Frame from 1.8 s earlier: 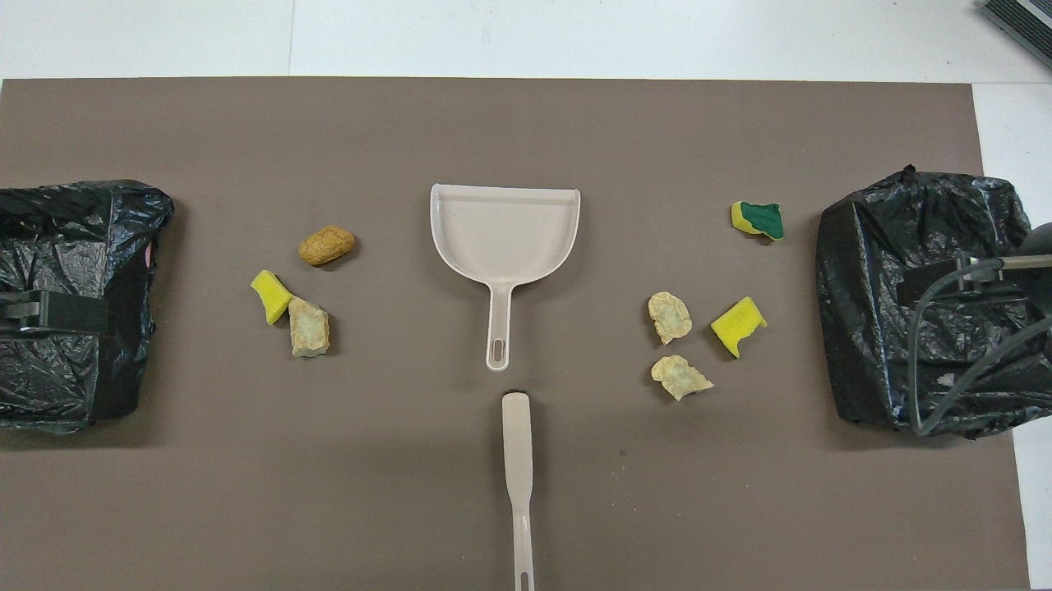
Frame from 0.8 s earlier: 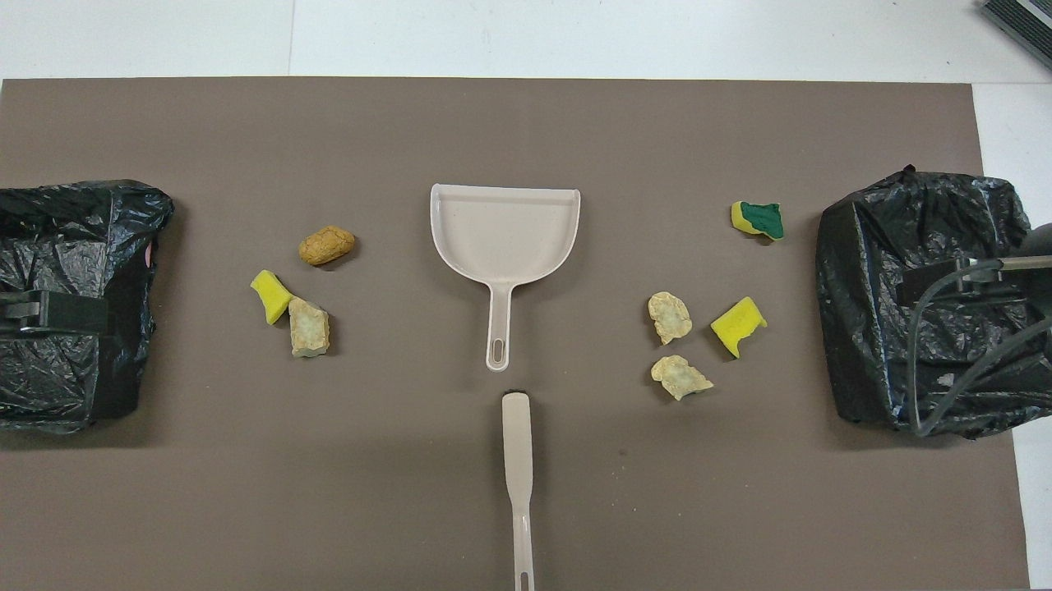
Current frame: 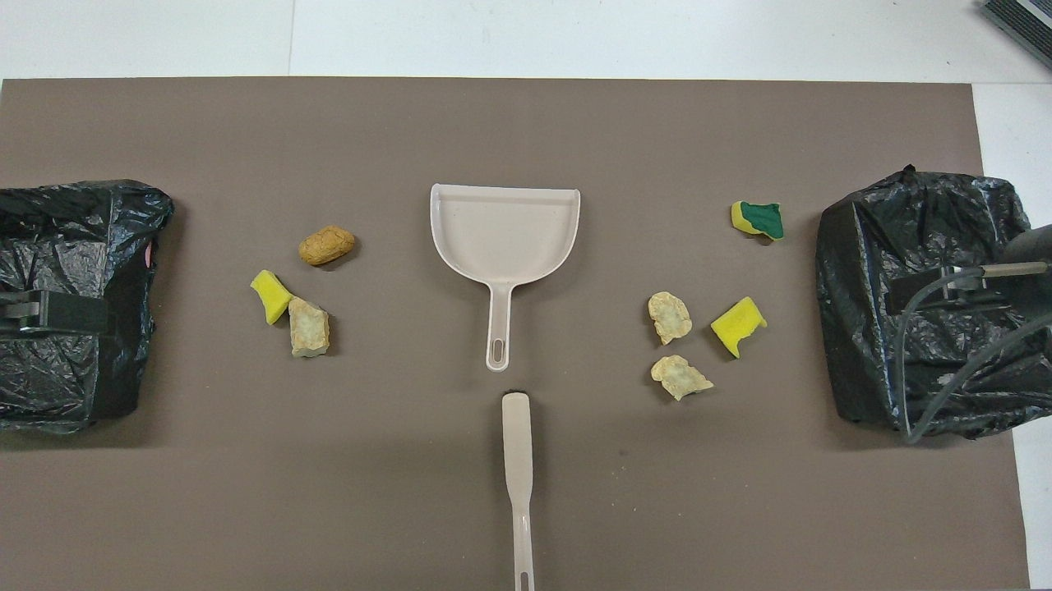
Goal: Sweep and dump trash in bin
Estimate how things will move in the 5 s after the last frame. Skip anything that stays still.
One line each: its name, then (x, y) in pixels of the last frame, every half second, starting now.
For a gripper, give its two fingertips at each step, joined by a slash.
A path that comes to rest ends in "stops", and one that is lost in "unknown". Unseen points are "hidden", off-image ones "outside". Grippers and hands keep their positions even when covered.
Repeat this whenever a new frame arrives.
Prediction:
beige dustpan: (503, 251) (503, 251) (503, 251) (503, 251) (503, 251) (503, 251) (502, 253) (501, 254) (504, 254) (529, 250) (587, 233)
robot's left gripper: (101, 322)/(1, 329) (101, 322)/(1, 329) (101, 322)/(1, 329) (101, 322)/(1, 329) (139, 327)/(41, 331) (264, 394)/(176, 387) (277, 411)/(193, 405) (276, 411)/(192, 405) (277, 413)/(193, 407) (315, 427)/(233, 414) (375, 447)/(297, 433)
robot's right gripper: (982, 299)/(892, 301) (973, 298)/(884, 301) (907, 300)/(823, 311) (798, 276)/(722, 277) (655, 273)/(585, 269) (574, 291)/(507, 289) (535, 302)/(473, 301) (532, 324)/(495, 324) (528, 325)/(499, 325) (531, 326)/(510, 326) (634, 292)/(612, 299)

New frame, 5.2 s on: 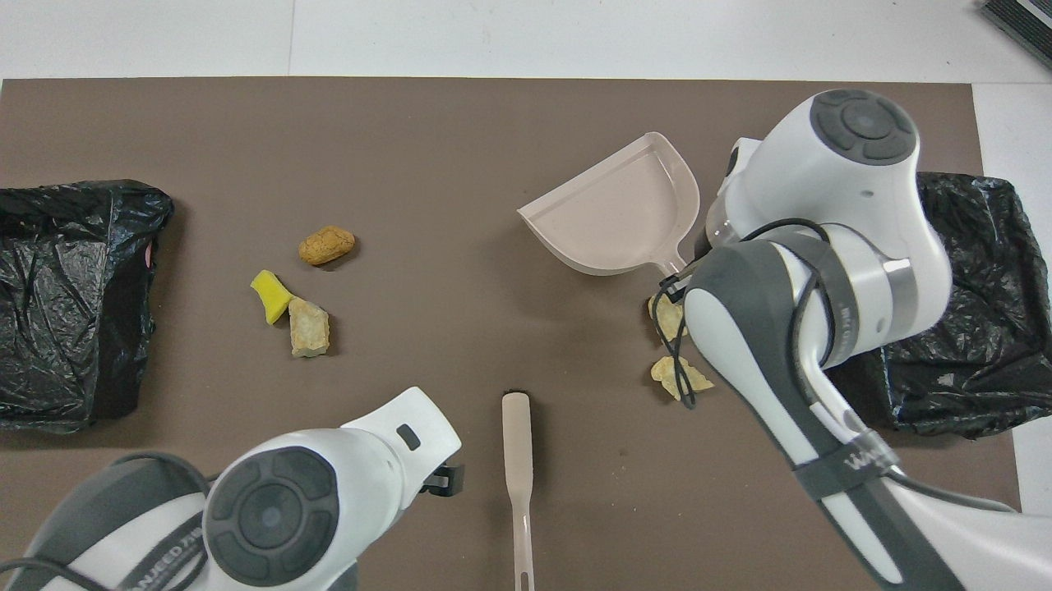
beige dustpan: (628, 220) (697, 258) (730, 310) (706, 325) (697, 318) (683, 322) (624, 329) (580, 333) (557, 335) stops
beige hand brush: (519, 489) (519, 489) (519, 489) (519, 489) (514, 484) (448, 433) (279, 336) (174, 267) (207, 297) (271, 351) (359, 381)
small yellow sponge piece: (271, 295) (271, 295) (271, 295) (271, 295) (271, 295) (271, 295) (271, 295) (271, 295) (274, 296) (308, 306) (390, 336)
bread chunk with striped crust: (307, 327) (307, 327) (307, 327) (307, 327) (307, 327) (307, 327) (307, 327) (307, 327) (309, 327) (333, 333) (406, 360)
robot's left gripper: (432, 465)/(357, 457) (534, 494)/(467, 494) (551, 526)/(488, 524) (548, 538)/(494, 536) (526, 527)/(509, 527) (467, 479)/(448, 479) (288, 382)/(268, 383) (145, 298)/(125, 298) (211, 341)/(194, 340) (273, 388)/(256, 388) (372, 413)/(355, 416)
robot's right gripper: (695, 283)/(676, 294) (797, 289)/(788, 307) (835, 287)/(839, 309) (807, 280)/(814, 302) (794, 273)/(801, 296) (782, 273)/(789, 295) (715, 289)/(720, 311) (670, 305)/(672, 326) (647, 315)/(648, 336) stops

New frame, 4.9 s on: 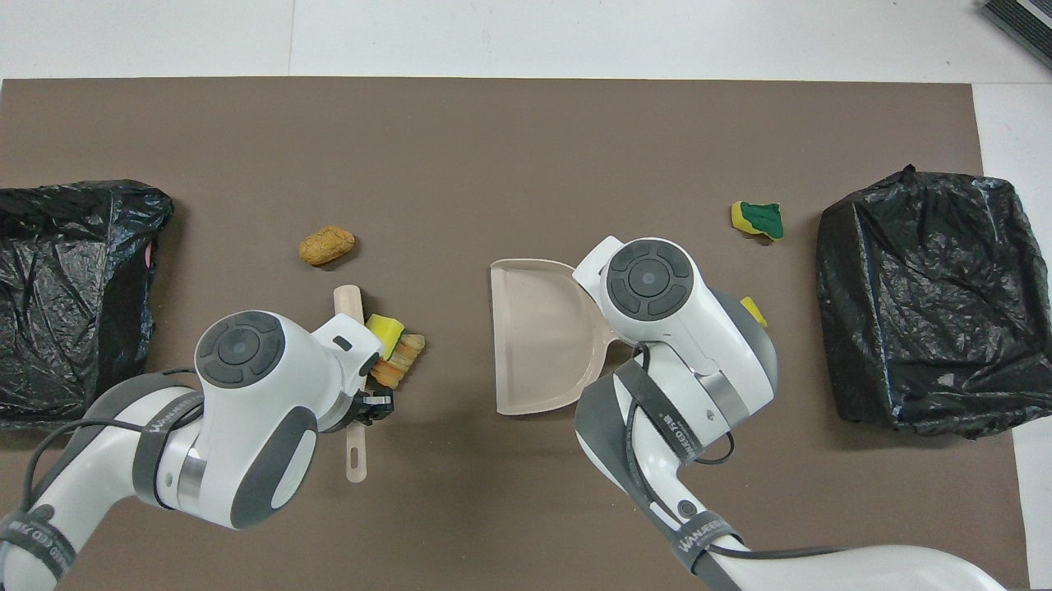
beige dustpan: (557, 335) (557, 335) (557, 335) (557, 335) (557, 335) (557, 335) (557, 336) (551, 340) (543, 342) (547, 334) (573, 317)
beige hand brush: (352, 379) (422, 396) (470, 380) (423, 326) (351, 266) (270, 248) (306, 290) (405, 338) (476, 390) (465, 399) (446, 418)
brown oval nugget: (327, 246) (327, 246) (327, 246) hidden hidden (328, 246) (349, 253) (452, 291) (544, 319) (557, 313) (589, 300)
small yellow sponge piece: (383, 335) (450, 346) (510, 341) (515, 337) (518, 335) (518, 335) (518, 335) (522, 341) (565, 364) (575, 355) (606, 339)
bread chunk with striped crust: (399, 360) (467, 368) (524, 363) (524, 362) (524, 361) (524, 361) (524, 362) (523, 367) (535, 375) (542, 370) (572, 359)
robot's left gripper: (364, 413)/(347, 415) (435, 428)/(419, 431) (499, 420)/(482, 422) (459, 393)/(442, 393) (357, 301)/(339, 301) (267, 286)/(249, 284) (302, 326)/(285, 324) (406, 375)/(390, 372) (480, 431)/(464, 426) (478, 441)/(462, 438) (424, 437)/(405, 437)
robot's right gripper: (646, 315)/(647, 336) (645, 315)/(646, 336) (645, 316)/(646, 337) (645, 316)/(645, 337) (644, 316)/(645, 337) (644, 316)/(645, 338) (644, 318)/(645, 339) (642, 324)/(643, 345) (632, 328)/(632, 349) (631, 324)/(631, 345) (663, 300)/(663, 322)

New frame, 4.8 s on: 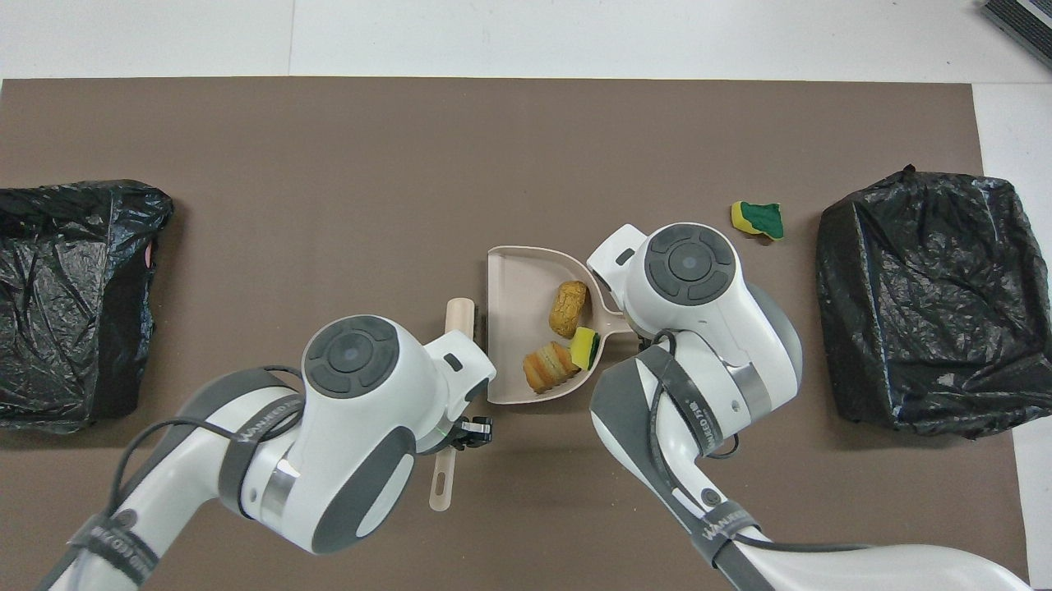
beige dustpan: (554, 325) (603, 304) (692, 282) (812, 275) (947, 289) (1023, 301) (1028, 304) (1022, 303) (1014, 290) (983, 286) (942, 267)
beige hand brush: (452, 401) (438, 446) (476, 469) (493, 469) stops
brown oval nugget: (569, 309) (620, 286) (707, 262) (821, 256) (963, 272) (1042, 282) (982, 291) (895, 302) stops
small yellow sponge piece: (584, 348) (641, 325) (731, 302) (849, 298) (983, 315) hidden hidden (973, 326) (930, 329) (907, 349) (905, 356)
bread chunk with striped crust: (551, 366) (605, 347) (695, 328) (807, 323) (942, 336) (1018, 344) (991, 345) (946, 346) (944, 341) hidden hidden
robot's left gripper: (459, 437)/(441, 437) (436, 485)/(415, 486) (499, 518)/(481, 519) (507, 503)/(490, 505) (511, 500)/(490, 501) (514, 468)/(452, 478) (444, 393)/(378, 404) (319, 365)/(247, 370) (199, 348)/(121, 347) (136, 332)/(42, 329) (118, 334)/(20, 333)
robot's right gripper: (646, 309)/(646, 331) (702, 282)/(703, 304) (806, 248)/(810, 272) (923, 245)/(928, 270) outside outside outside outside outside outside outside

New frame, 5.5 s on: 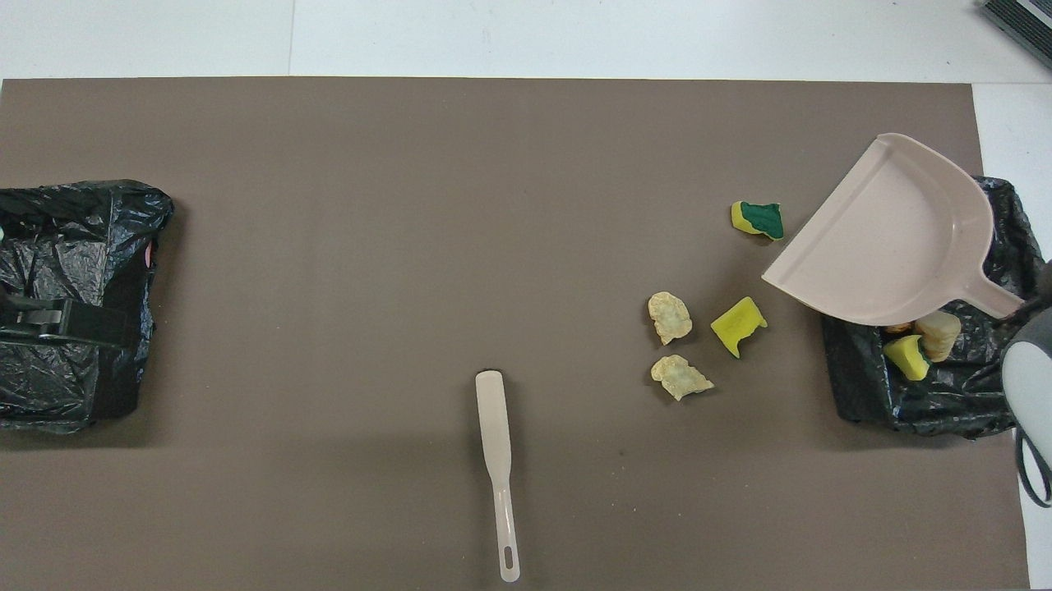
beige dustpan: (906, 243) (815, 234) (696, 233) (602, 239) (544, 248) (507, 260) stops
robot's right gripper: (1022, 305)/(1002, 326) (896, 323)/(870, 333) (740, 325)/(716, 330) (630, 324)/(605, 327) (569, 326)/(546, 327) (521, 335)/(499, 336) (522, 328)/(500, 328) (539, 328)/(493, 328) (567, 311)/(500, 313) (574, 331)/(503, 334) (559, 439)/(489, 447)

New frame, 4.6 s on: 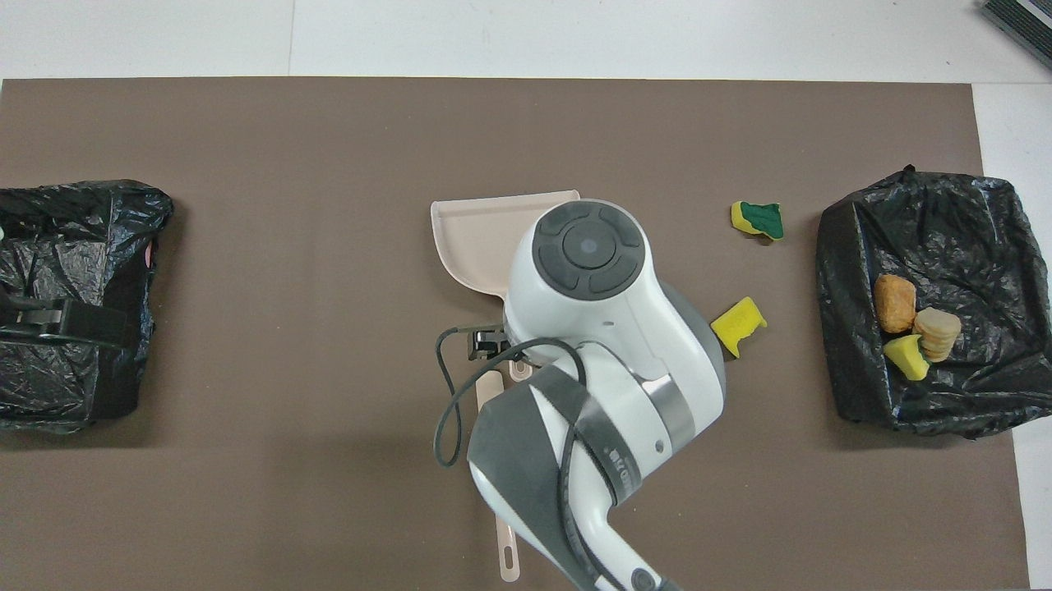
beige hand brush: (498, 469) (498, 469) (498, 469) (499, 469) (520, 471) (591, 459) (686, 412) (761, 362) (762, 366) (749, 371) (710, 370)
yellow sponge piece: (738, 325) (738, 325) (738, 325) (738, 325) (738, 325) (738, 325) (738, 325) (738, 326) (735, 335) (720, 343) (674, 348)
pale dumpling-shaped scrap: hidden (669, 317) (669, 317) (669, 317) (669, 317) (669, 317) (669, 317) (669, 317) (669, 317) (664, 316) (644, 313)
pale jagged scrap: hidden (681, 378) (681, 378) (681, 378) (681, 378) (681, 378) (681, 378) (681, 378) (681, 378) (676, 380) (660, 388)
robot's left gripper: (118, 334)/(20, 333) (118, 334)/(20, 333) (118, 334)/(20, 333) (118, 334)/(20, 333) (121, 295)/(23, 293) (232, 246)/(144, 239) (441, 281)/(366, 268) (532, 305)/(467, 296) (552, 330)/(492, 332) (537, 336)/(495, 337) (513, 329)/(493, 327)
robot's right gripper: (569, 350)/(497, 354) (565, 458)/(496, 467) (541, 519)/(477, 531) (529, 524)/(491, 531) (527, 528)/(510, 531) (607, 535)/(587, 535) (702, 472)/(682, 471) (779, 413)/(760, 412) (821, 403)/(802, 406) (768, 420)/(751, 422) (720, 425)/(703, 427)

